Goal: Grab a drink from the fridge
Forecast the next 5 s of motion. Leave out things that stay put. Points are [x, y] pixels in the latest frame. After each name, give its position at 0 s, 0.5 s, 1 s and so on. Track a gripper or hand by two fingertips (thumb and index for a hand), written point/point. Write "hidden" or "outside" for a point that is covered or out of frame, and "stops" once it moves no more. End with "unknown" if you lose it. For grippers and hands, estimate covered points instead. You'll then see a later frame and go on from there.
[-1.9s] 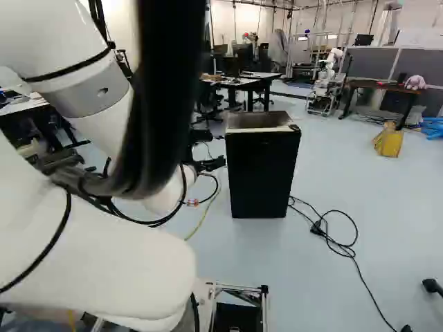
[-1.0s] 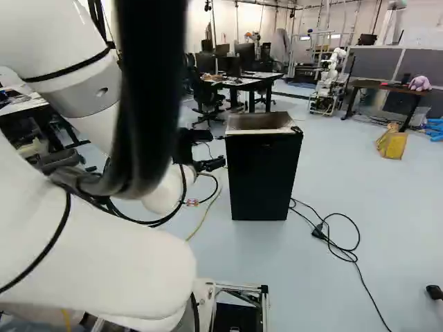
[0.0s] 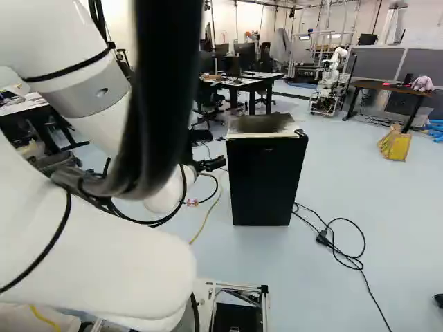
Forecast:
silver game controller: hidden hidden hidden hidden hidden [1, 256] [5, 256] [7, 260] [4, 269] [1, 278] [0, 283]
black gripper with orange fingertips: [224, 158]/[198, 147] [224, 158]/[198, 147] [223, 158]/[197, 147] [221, 156]/[195, 145] [219, 154]/[194, 144] [219, 153]/[194, 143] [224, 154]/[198, 145] [228, 157]/[202, 148] [228, 160]/[203, 152] stops
human hand on the left: outside outside outside outside outside [0, 262]/[5, 270] [2, 263]/[12, 268] [3, 267]/[17, 271] [1, 276]/[12, 283] outside outside
human hand on the right: outside outside outside outside outside [2, 249]/[13, 255] [3, 249]/[18, 255] [3, 253]/[21, 259] [1, 261]/[18, 268] [0, 271]/[14, 279] [0, 277]/[13, 286]

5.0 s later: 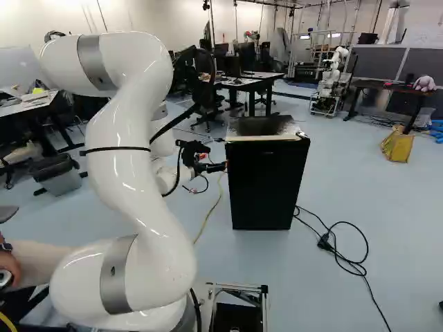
silver game controller: [0, 283] [14, 270] [18, 266] stops
black gripper with orange fingertips: [227, 162]/[205, 154] [229, 160]/[208, 153] [233, 160]/[213, 152] [237, 159]/[218, 149] [239, 158]/[221, 148] [240, 156]/[224, 146] [241, 155]/[225, 145] stops
human hand on the right: [0, 277]/[13, 286] [13, 257]/[30, 267] [14, 258]/[35, 264] [15, 258]/[36, 263] [14, 258]/[35, 262] [13, 258]/[35, 262] [14, 258]/[35, 262] [11, 259]/[35, 263] stops

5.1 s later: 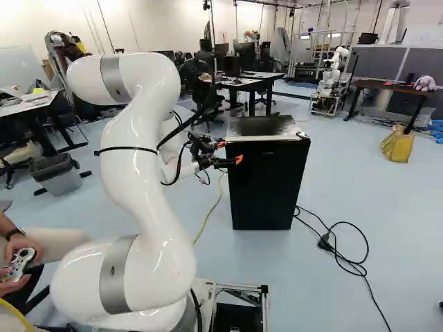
black mini fridge door: [264, 188] [264, 190] [265, 192] [266, 194] [267, 195] [267, 195] [268, 196] [269, 199] [271, 201] [274, 204] [278, 208]
black gripper with orange fingertips: [243, 156]/[227, 143] [244, 157]/[228, 145] [244, 160]/[229, 148] [245, 162]/[229, 150] [246, 165]/[230, 152] [247, 168]/[230, 155] [248, 172]/[233, 157] [251, 176]/[236, 160] [254, 183]/[241, 165] [260, 190]/[248, 170] [268, 200]/[259, 176]

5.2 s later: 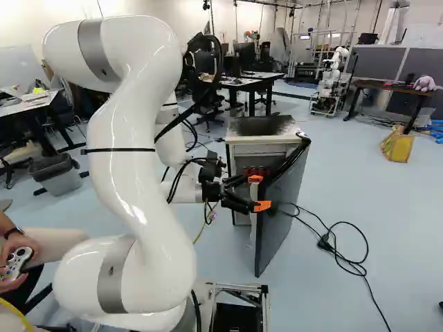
black mini fridge door: [280, 209] [285, 211] [290, 213] [299, 215] [305, 217] [310, 217] [317, 218] [325, 217] stops
black gripper with orange fingertips: [271, 204]/[263, 178] [280, 213]/[276, 184] [289, 221]/[292, 189] [299, 226]/[307, 193] [307, 221]/[319, 189] [313, 213]/[326, 182] [320, 205]/[334, 175] [328, 201]/[345, 172] [332, 197]/[343, 166] [332, 188]/[331, 157] [332, 178]/[321, 150]

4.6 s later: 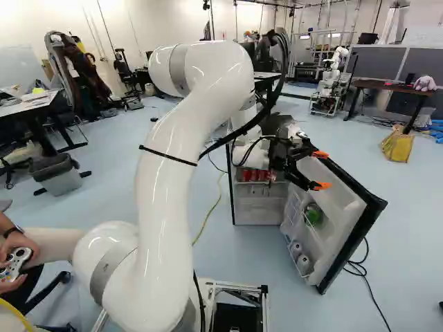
black gripper with orange fingertips: [332, 185]/[328, 155] [332, 176]/[320, 149] [330, 166]/[310, 145] [322, 160]/[297, 142] [312, 157]/[283, 143] [298, 160]/[270, 148] [285, 162]/[257, 153] [275, 165]/[248, 158] [272, 167]/[246, 161] [270, 168]/[245, 164] [270, 170]/[246, 166]
human hand on the right: [3, 260]/[33, 260] [2, 261]/[33, 261] [2, 261]/[33, 261] [2, 261]/[33, 261] [3, 260]/[33, 261] [6, 259]/[33, 261] [9, 259]/[33, 261] [12, 258]/[34, 261] [14, 259]/[35, 262] stops

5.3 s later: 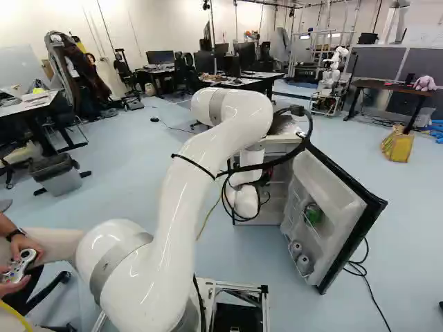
silver game controller: [20, 266] [20, 266] [20, 266] [19, 266] [19, 266] [19, 266] [20, 266] [24, 269] [27, 272] [29, 275] [31, 277]
human hand on the left: [10, 268]/[30, 276] [10, 268]/[31, 276] [10, 268]/[31, 276] [10, 269]/[30, 276] [10, 269]/[30, 276] [9, 269]/[30, 276] [12, 268]/[31, 275] [16, 273]/[36, 278] [19, 275]/[38, 282] [22, 278]/[40, 285] [24, 279]/[42, 288]
human hand on the right: [17, 259]/[36, 262] [16, 259]/[36, 262] [15, 259]/[37, 262] [19, 254]/[36, 262] [20, 253]/[36, 263] [20, 252]/[36, 263] [14, 258]/[37, 263] [25, 257]/[42, 266] [26, 261]/[44, 268] [27, 265]/[46, 270] [28, 269]/[48, 272]

